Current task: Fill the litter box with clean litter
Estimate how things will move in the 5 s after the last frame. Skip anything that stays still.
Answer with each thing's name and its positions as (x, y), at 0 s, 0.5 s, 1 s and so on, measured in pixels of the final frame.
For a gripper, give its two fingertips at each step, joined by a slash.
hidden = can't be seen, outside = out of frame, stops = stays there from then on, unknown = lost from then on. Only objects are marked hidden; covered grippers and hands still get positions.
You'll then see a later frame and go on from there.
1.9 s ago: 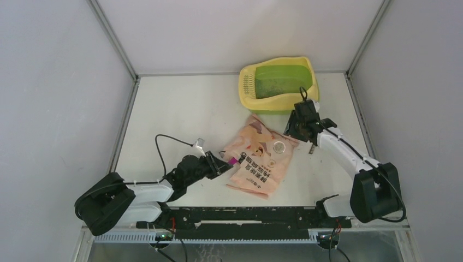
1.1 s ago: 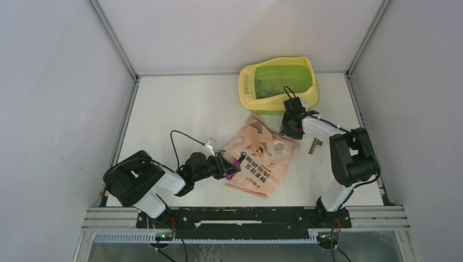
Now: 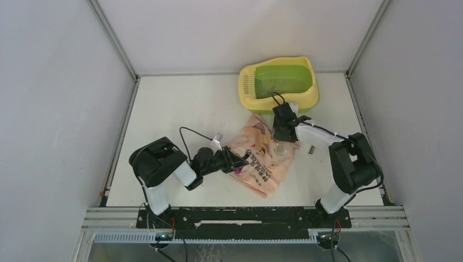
magenta scoop: (247, 157) (248, 158) (250, 160) (251, 161) (246, 165) (240, 170) (236, 173) (239, 167) (236, 164) (234, 161) (236, 145)
robot's left gripper: (247, 163)/(249, 162) (247, 168)/(249, 166) (244, 175)/(245, 173) (250, 169)/(252, 166) (251, 168)/(252, 167) (243, 172)/(244, 171) (235, 182)/(237, 181) (238, 179)/(238, 178) (230, 182)/(230, 181) (227, 185)/(228, 184) (229, 167)/(231, 167)
robot's right gripper: (276, 137)/(286, 139) (281, 136)/(292, 138) (273, 135)/(283, 136) (269, 136)/(280, 136) (270, 137)/(280, 137) (271, 150)/(282, 150) (269, 163)/(280, 164) (269, 160)/(279, 162) (271, 157)/(282, 159) stops

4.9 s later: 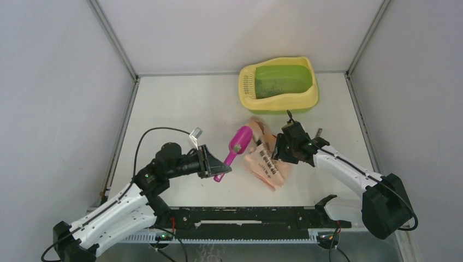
pink litter bag: (268, 154) (259, 161) stops
magenta scoop: (236, 150) (239, 123) (257, 67) (260, 67) (263, 68) (257, 71) (193, 93) (195, 108) (184, 115) (180, 120) (180, 120)
robot's left gripper: (229, 169)/(231, 168) (233, 142)/(235, 142) (250, 86)/(254, 86) (250, 93)/(254, 94) (259, 93)/(262, 96) (244, 90)/(247, 93) (190, 108)/(195, 107) (197, 122)/(199, 120) (186, 127)/(192, 120) (181, 126)/(188, 118) (193, 145)/(207, 138)
robot's right gripper: (273, 157)/(283, 159) (275, 153)/(286, 156) (280, 149)/(290, 152) (280, 149)/(290, 153) (281, 149)/(290, 153) (282, 148)/(291, 152) (283, 150)/(292, 153) (283, 153)/(292, 157) (282, 154)/(292, 158) (281, 156)/(292, 159) (278, 172)/(291, 179)

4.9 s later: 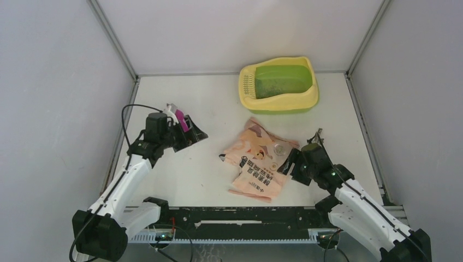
pink litter bag: (258, 160) (257, 158) (260, 154) (265, 148) (265, 145) (265, 145) (266, 145) (253, 149) (244, 165) (241, 168) (240, 169)
robot's left gripper: (192, 143)/(206, 136) (195, 151)/(209, 144) (197, 150)/(211, 143) (210, 139)/(222, 130) (229, 136)/(239, 124) (240, 135)/(246, 123) (244, 127)/(244, 127) (230, 127)/(230, 127) (218, 146)/(224, 141) stops
robot's right gripper: (278, 171)/(291, 177) (271, 174)/(281, 183) (277, 171)/(278, 171) (288, 160)/(288, 160) (287, 152)/(287, 152) (287, 152)/(287, 152) (288, 153)/(288, 153) (289, 141)/(289, 142) (283, 139)/(286, 146) (274, 163)/(278, 173) (262, 170)/(264, 183)

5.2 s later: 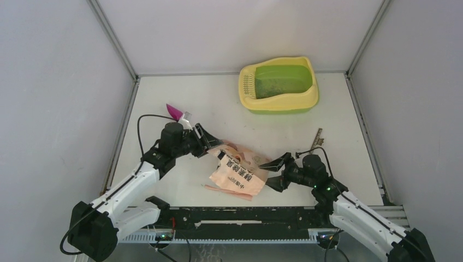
pink litter bag: (240, 169) (243, 159) (251, 150) (251, 148) (251, 148) (251, 150) (251, 152) (251, 152) (252, 151) (252, 151) (249, 161)
robot's left gripper: (215, 147)/(222, 142) (213, 144)/(219, 140) (207, 141)/(213, 136) (204, 140)/(210, 135) (209, 145)/(216, 134) (210, 142)/(213, 127) (218, 146)/(218, 129) (223, 139)/(223, 137) (222, 131)/(222, 131) (218, 139)/(218, 139) (214, 155)/(215, 154)
robot's right gripper: (258, 167)/(260, 181) (263, 156)/(263, 156) (271, 144)/(271, 144) (274, 136)/(274, 136) (273, 138)/(273, 138) (274, 141)/(274, 141) (273, 145)/(273, 145) (273, 146)/(273, 146) (277, 141)/(277, 141) (278, 135)/(278, 135) (280, 140)/(282, 145)

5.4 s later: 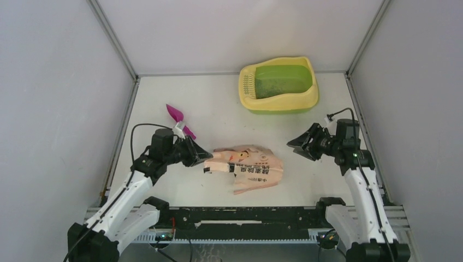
pink litter bag: (248, 166) (245, 171) (243, 174) (242, 173) (240, 160) (237, 149) (236, 149) (236, 148) (236, 147) (236, 145) (237, 142)
robot's left gripper: (210, 157)/(212, 156) (205, 167)/(209, 164) (202, 167)/(205, 165) (201, 170)/(205, 168) (200, 174)/(204, 172) (205, 164)/(209, 157) (210, 164)/(213, 152) (213, 162)/(216, 149) (216, 164)/(218, 151) (221, 166)/(222, 154) (222, 156)/(222, 153)
robot's right gripper: (288, 143)/(294, 149) (273, 168)/(279, 179) (245, 178)/(253, 192) (247, 175)/(256, 189) (253, 162)/(253, 162) (254, 153)/(254, 153) stops

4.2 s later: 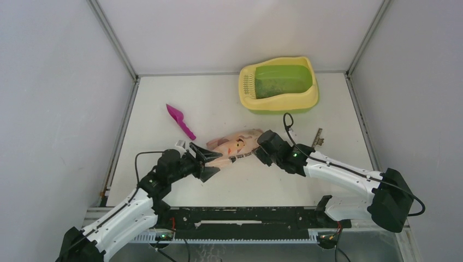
long metal bag clip: (316, 141) (316, 141) (316, 141) (316, 141) (316, 141) hidden (316, 141) (316, 141) (316, 140) (317, 139) (301, 137)
robot's left gripper: (219, 168)/(221, 154) (223, 161)/(224, 154) (221, 154)/(221, 154) (215, 140)/(215, 140) (204, 142)/(207, 135) (191, 153)/(201, 141) (190, 154)/(201, 143) (192, 153)/(203, 142) stops
robot's right gripper: (254, 151)/(254, 151) (255, 150)/(255, 150) (255, 154)/(255, 154) (248, 144)/(248, 144) (243, 148)/(249, 154) (304, 140)/(312, 149) (324, 143)/(328, 149) (318, 145)/(322, 150) (320, 141)/(323, 145) (320, 141)/(321, 142) (316, 130)/(316, 130)

